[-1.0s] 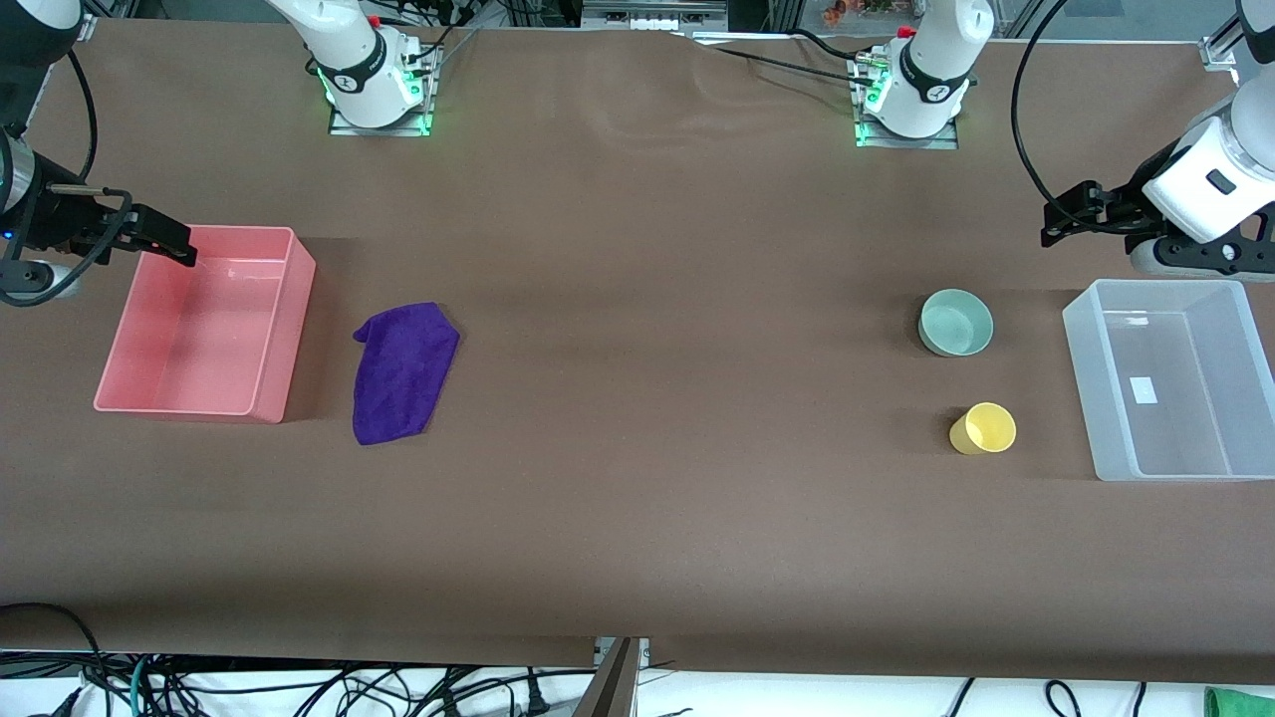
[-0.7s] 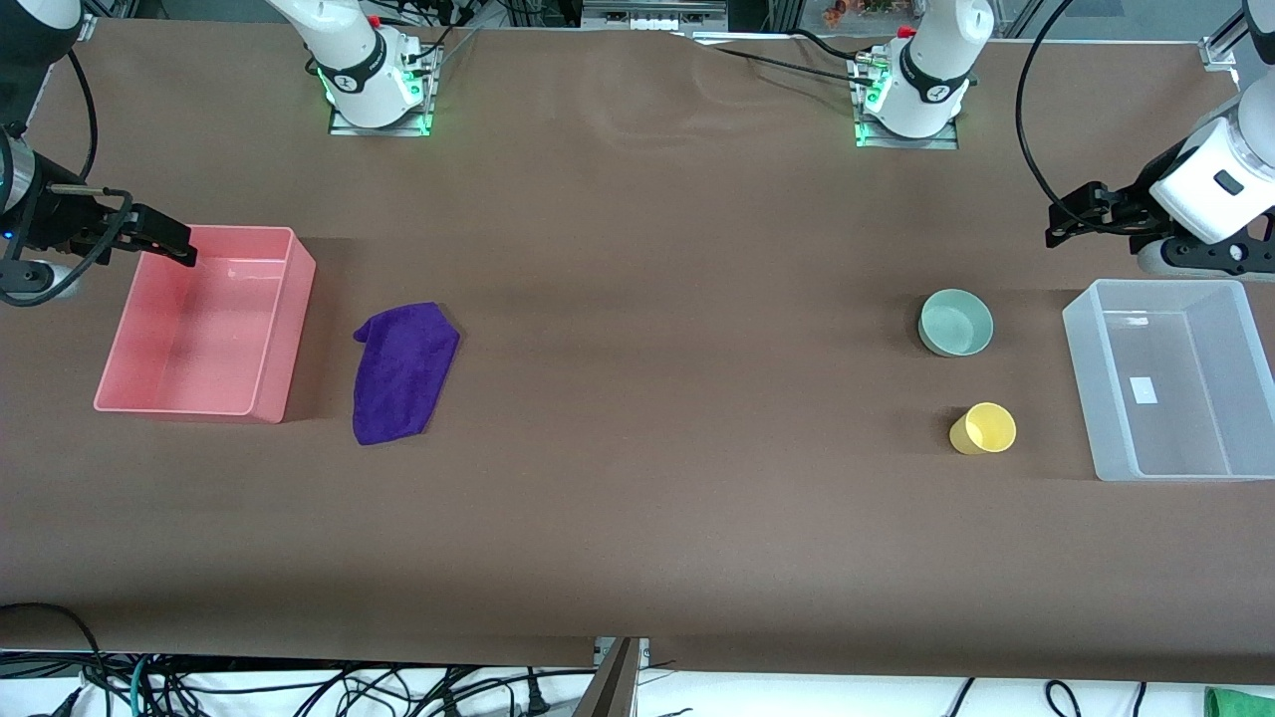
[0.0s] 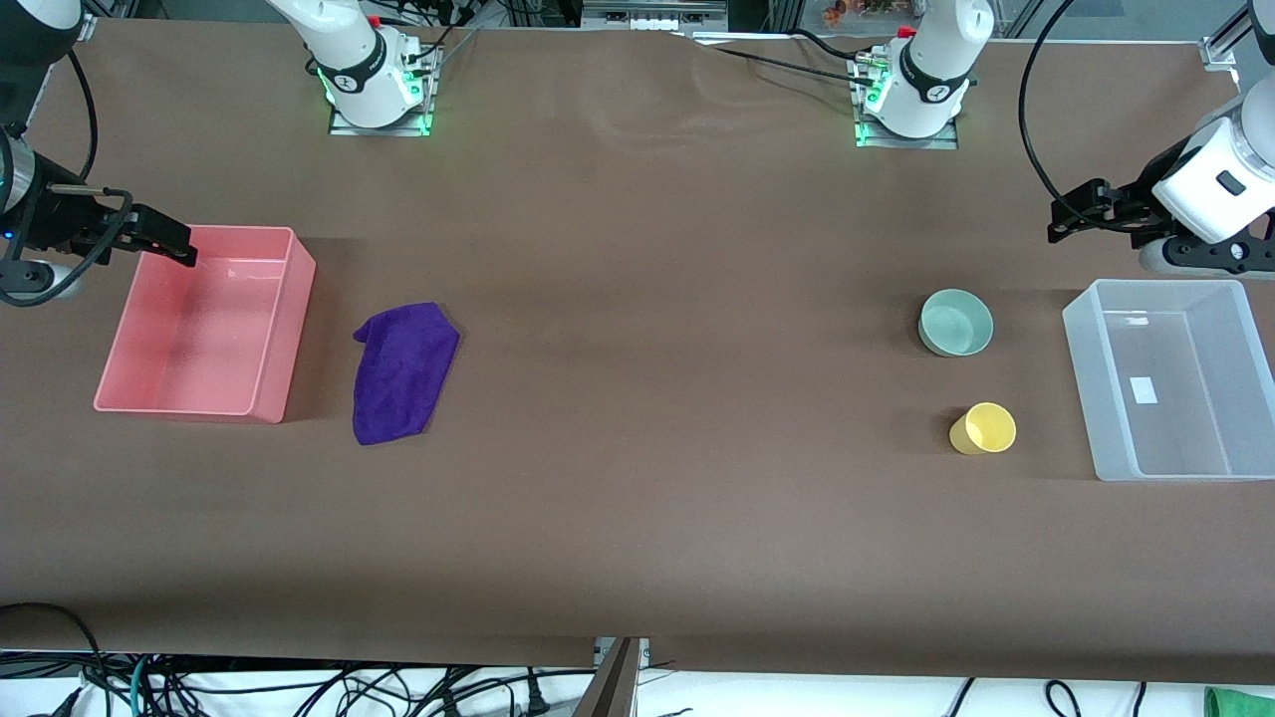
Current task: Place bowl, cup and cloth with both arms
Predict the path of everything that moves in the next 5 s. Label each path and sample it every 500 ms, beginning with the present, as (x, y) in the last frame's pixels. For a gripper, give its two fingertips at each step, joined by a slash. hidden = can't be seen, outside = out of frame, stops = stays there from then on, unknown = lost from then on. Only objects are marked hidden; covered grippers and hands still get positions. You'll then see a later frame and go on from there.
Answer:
purple cloth: (402, 370) (402, 370) (402, 370) (402, 370) (402, 370) (402, 370) (406, 370) (400, 369) (328, 348) (211, 310) (196, 298)
green bowl: (956, 323) (956, 323) (956, 323) (956, 323) (956, 323) (956, 323) (956, 323) (995, 314) (1102, 313) (1179, 343) (1156, 386)
robot's left gripper: (1054, 234)/(1130, 239) (1052, 228)/(1127, 233) (1051, 221)/(1126, 225) (1057, 223)/(1127, 225) (1005, 291)/(1063, 297) (965, 303)/(1014, 314) (968, 322)/(989, 326) (994, 326)/(996, 326) (1155, 317)/(1158, 318) (1212, 363)/(1215, 363) (1194, 385)/(1220, 395)
robot's right gripper: (111, 257)/(190, 259) (111, 257)/(190, 259) (131, 265)/(208, 265) (225, 301)/(292, 297) (326, 348)/(383, 346) (371, 360)/(421, 357) (402, 359)/(434, 356) (411, 357)/(418, 357) (325, 346)/(333, 346) (161, 301)/(170, 300) (181, 294)/(188, 293)

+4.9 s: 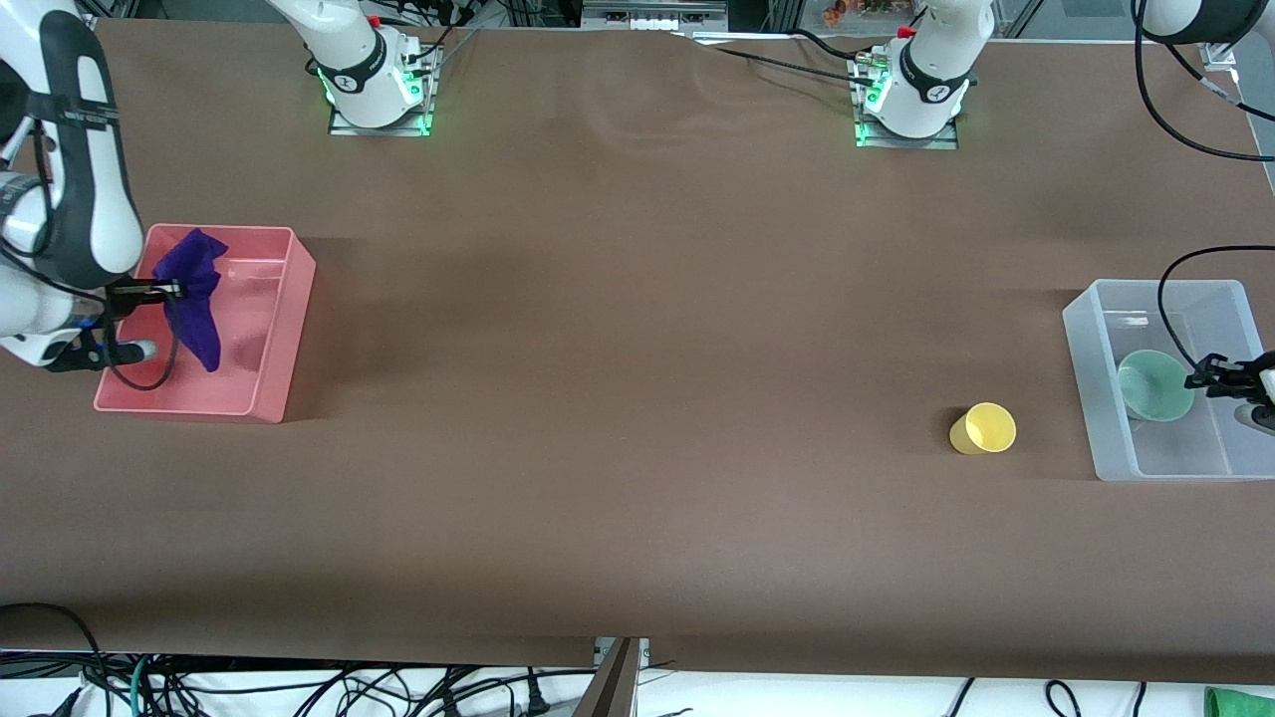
purple cloth: (191, 293) (220, 323) stops
yellow cup: (982, 428) (982, 428) (982, 428) (982, 428) (991, 426) (1101, 378) (1202, 349) (1180, 379) (1164, 379) stops
robot's left gripper: (1189, 383)/(1208, 390) (1173, 384)/(1233, 405) (1053, 414)/(1103, 425) (999, 430)/(1040, 437) (1004, 430)/(1010, 431) (1110, 383)/(1112, 383) (1231, 350)/(1233, 351) (1233, 360)/(1253, 368) (1219, 359)/outside (1144, 314)/(1217, 332) (1076, 301)/(1152, 300)
robot's right gripper: (174, 292)/(182, 291) (165, 303)/(196, 300) (126, 302)/(195, 286) (82, 295)/(164, 276) (82, 277)/(166, 265) (96, 268)/(178, 262) stops

